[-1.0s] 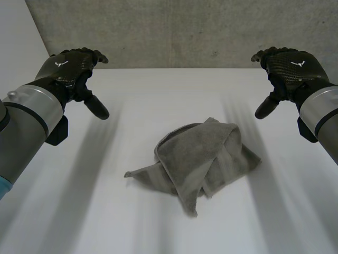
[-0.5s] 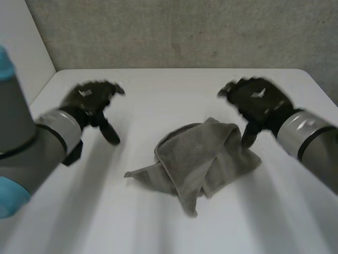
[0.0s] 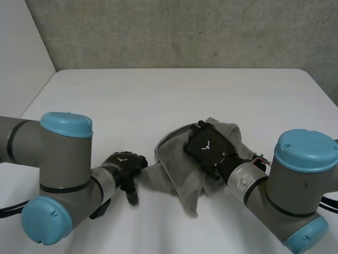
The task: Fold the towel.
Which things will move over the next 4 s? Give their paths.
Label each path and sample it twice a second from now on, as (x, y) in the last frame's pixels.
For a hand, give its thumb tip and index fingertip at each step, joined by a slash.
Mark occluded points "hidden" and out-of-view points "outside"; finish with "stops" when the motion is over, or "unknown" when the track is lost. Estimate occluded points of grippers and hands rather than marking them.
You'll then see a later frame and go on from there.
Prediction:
gray towel: (199, 159) (194, 144) (193, 154) (193, 156) (193, 156) (192, 155) (187, 153) (186, 136) (192, 97)
left robot hand: (135, 204)/(145, 166) (116, 133)/(122, 123) (101, 155)/(107, 147) (96, 163)/(101, 155) (96, 164)/(100, 155) (94, 163)/(99, 154) (89, 159)/(94, 151) (87, 135)/(92, 126) (84, 81)/(88, 74)
right robot hand: (216, 178)/(186, 150) (208, 104)/(195, 86) (251, 123)/(236, 78) (215, 163)/(202, 144) (198, 176)/(189, 168) (207, 167)/(200, 160) (238, 146)/(232, 138) (257, 102)/(249, 94) (266, 29)/(257, 19)

